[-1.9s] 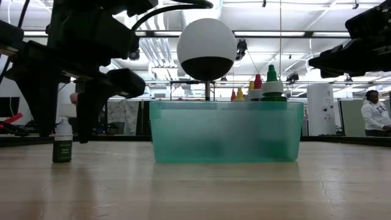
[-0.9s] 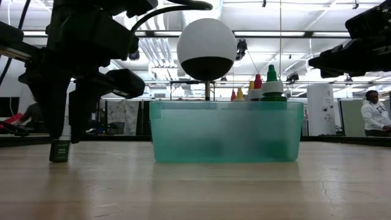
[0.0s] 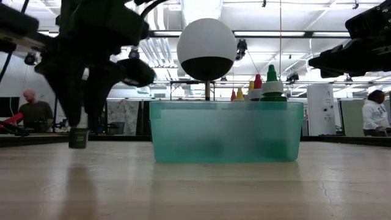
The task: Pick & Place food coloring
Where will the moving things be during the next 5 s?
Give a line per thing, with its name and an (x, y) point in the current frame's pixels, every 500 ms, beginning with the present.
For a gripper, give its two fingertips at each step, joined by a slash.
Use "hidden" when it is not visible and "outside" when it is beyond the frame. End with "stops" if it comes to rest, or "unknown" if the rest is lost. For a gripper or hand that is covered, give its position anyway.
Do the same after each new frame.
small green food coloring bottle with white cap: (79, 127) (128, 90) (169, 87) (191, 100) (191, 126) (188, 139) stops
robot's left gripper: (87, 129)/(79, 129) (135, 89)/(130, 88) (177, 85)/(174, 83) (200, 97)/(197, 96) (200, 123)/(197, 123) (192, 138)/(190, 138) (195, 138)/(192, 138) (197, 136)/(191, 136) (203, 109)/(198, 108) (204, 103)/(204, 103) (213, 82)/(213, 82)

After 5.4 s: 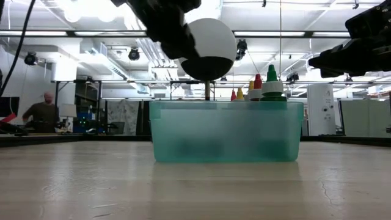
robot's left gripper: (199, 54)/(199, 54) outside outside outside outside outside outside outside outside outside (74, 13)/(74, 13)

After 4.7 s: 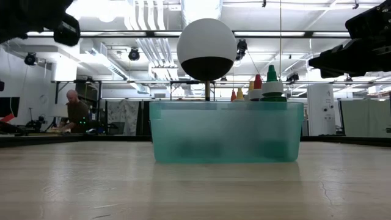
robot's left gripper: outside (78, 21)/(78, 21) (81, 35)/(81, 35) (81, 44)/(81, 44) stops

